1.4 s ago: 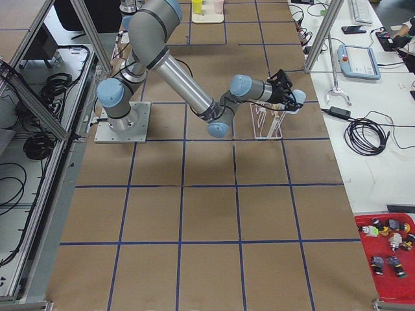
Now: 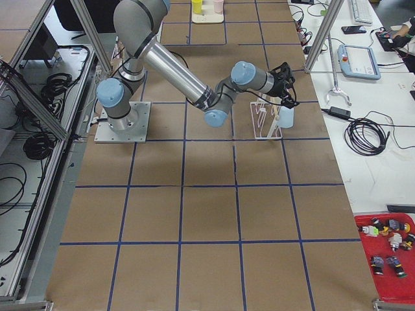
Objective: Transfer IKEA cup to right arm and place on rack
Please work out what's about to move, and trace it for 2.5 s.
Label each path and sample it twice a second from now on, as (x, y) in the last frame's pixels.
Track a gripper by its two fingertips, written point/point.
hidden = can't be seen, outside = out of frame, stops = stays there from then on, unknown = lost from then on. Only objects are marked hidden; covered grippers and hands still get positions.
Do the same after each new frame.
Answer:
robot's right gripper: (292, 88)/(298, 104) (271, 80)/(273, 97) (239, 62)/(238, 76) (225, 42)/(227, 55) (225, 40)/(227, 53) (226, 38)/(228, 51)

